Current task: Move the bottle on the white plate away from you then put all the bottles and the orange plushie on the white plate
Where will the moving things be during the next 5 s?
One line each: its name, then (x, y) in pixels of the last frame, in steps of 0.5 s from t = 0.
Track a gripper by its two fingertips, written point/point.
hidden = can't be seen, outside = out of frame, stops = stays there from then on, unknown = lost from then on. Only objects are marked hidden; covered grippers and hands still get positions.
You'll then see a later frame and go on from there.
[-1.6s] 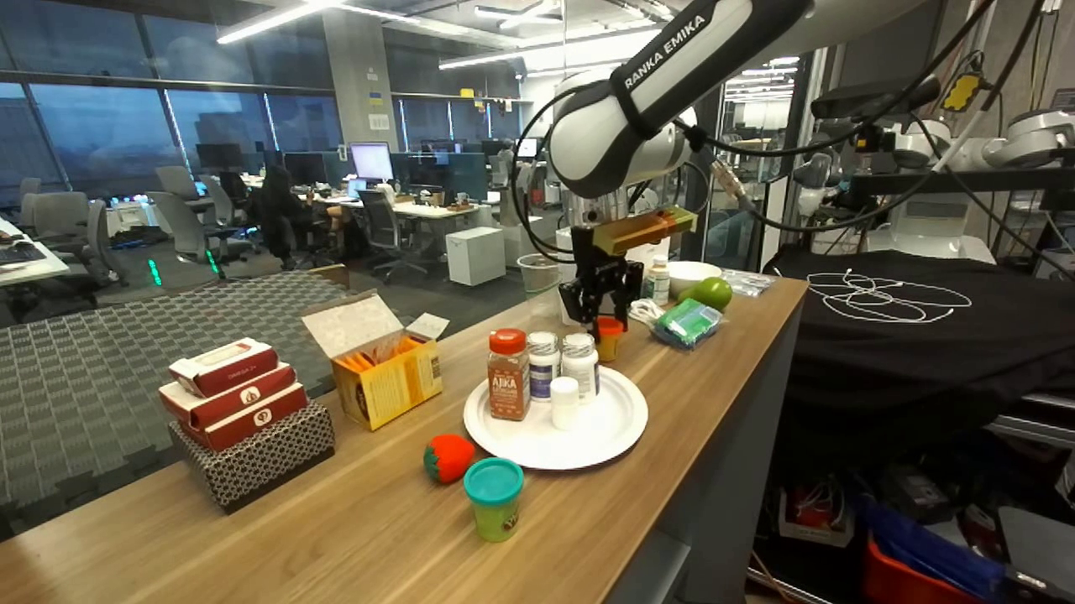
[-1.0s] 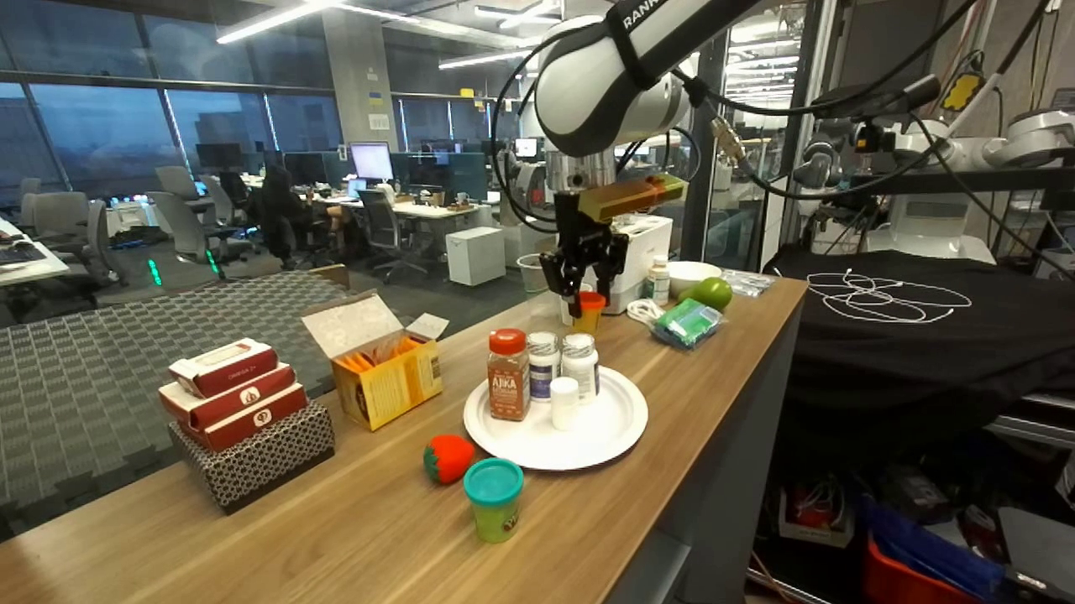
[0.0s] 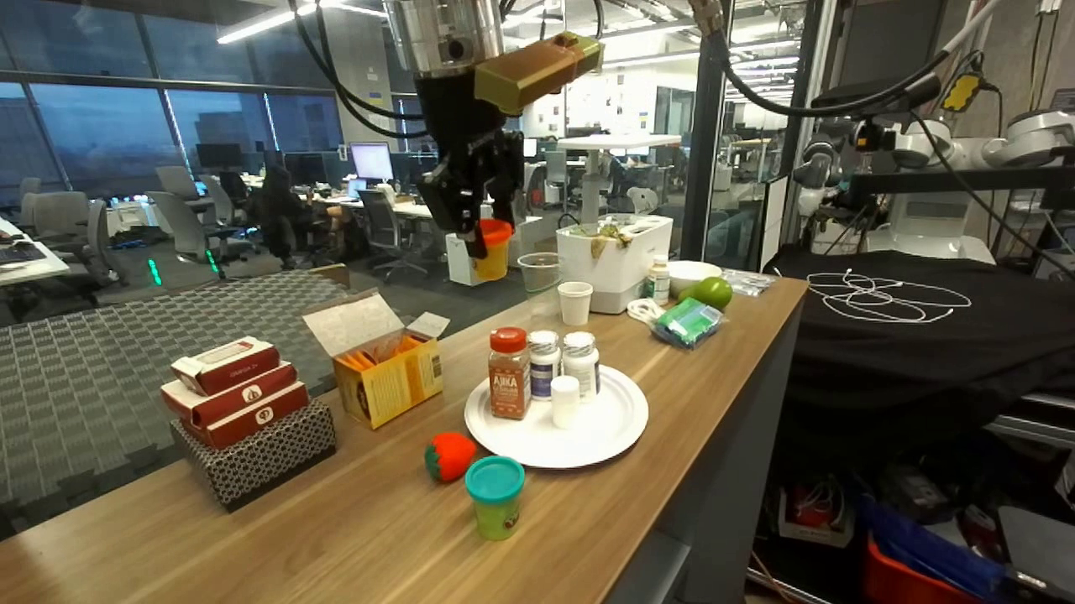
yellow tub with orange lid: (490, 250) (508, 296) (524, 341) (537, 382) (533, 397) (532, 409) stops
gripper: (505, 233)/(481, 255) (495, 265)/(474, 290) (538, 325)/(520, 350) (549, 363)/(532, 389) (543, 377)/(527, 404) (543, 390)/(528, 418) (546, 389)/(534, 417) (546, 387)/(534, 415) (548, 373)/(530, 419) (545, 365)/(525, 414) (558, 298)/(537, 341)

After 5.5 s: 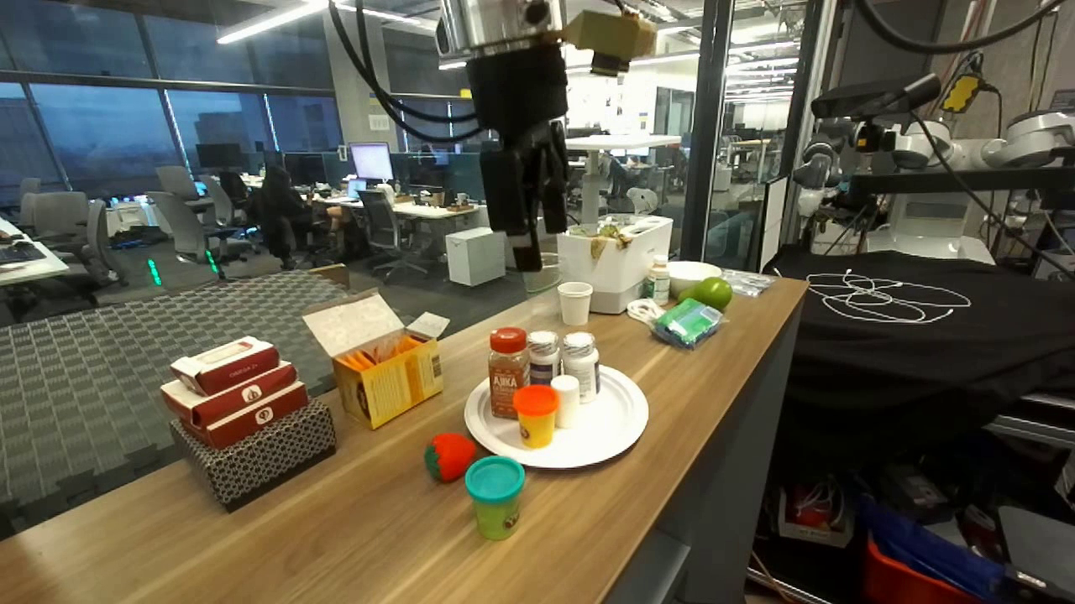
green tub with teal lid: (494, 498) (494, 498) (494, 498) (494, 498) (494, 498) (494, 498) (495, 498) (499, 496) (516, 480) (556, 444) (596, 407)
gripper: (556, 232)/(532, 267) (553, 221)/(528, 255) (528, 287)/(501, 336) (496, 428)/(464, 534) (499, 431)/(465, 519) (513, 436)/(481, 512) (503, 466)/(482, 529) (501, 482)/(486, 527) (520, 451)/(501, 492) (576, 412)/(554, 449) (618, 381)/(594, 406)

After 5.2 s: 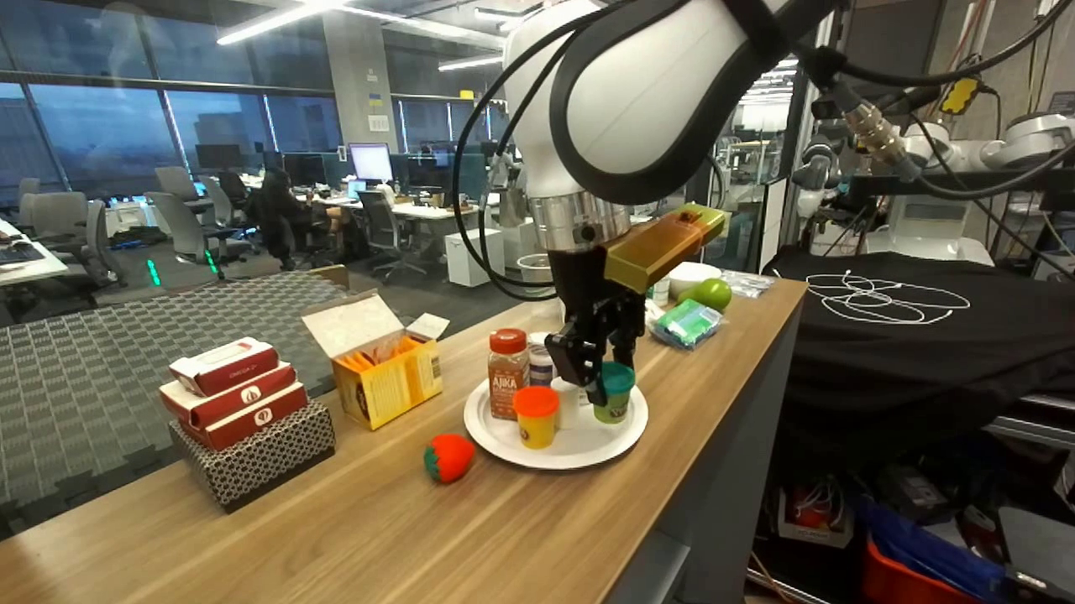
orange strawberry plushie: (448, 458) (448, 458) (448, 458) (448, 458) (448, 458) (448, 458) (449, 458) (450, 459) (450, 460) (433, 429) (449, 394)
gripper: (624, 379)/(600, 403) (618, 391)/(595, 415) (618, 385)/(584, 417) (605, 358)/(563, 405) (542, 343)/(493, 404) (477, 378)/(452, 443) (460, 411)/(457, 468) (456, 434)/(460, 482) (462, 458)/(466, 485) (443, 436)/(442, 464) (455, 387)/(442, 417)

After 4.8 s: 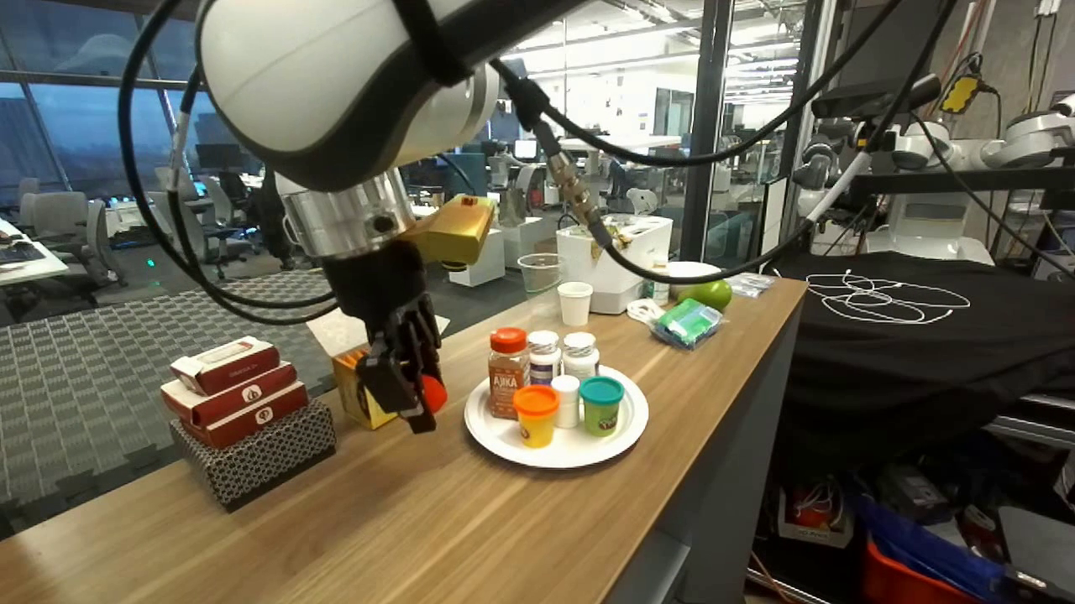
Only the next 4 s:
orange strawberry plushie: (420, 396) (492, 391) (567, 398) (581, 397) (579, 397) (576, 413) (572, 430) stops
gripper: (437, 398)/(427, 427) (507, 390)/(491, 422) (590, 397)/(573, 429) (595, 396)/(578, 429) (595, 393)/(582, 428) (594, 383)/(576, 442) (587, 374)/(566, 446) (589, 323)/(561, 396) (605, 174)/(546, 216)

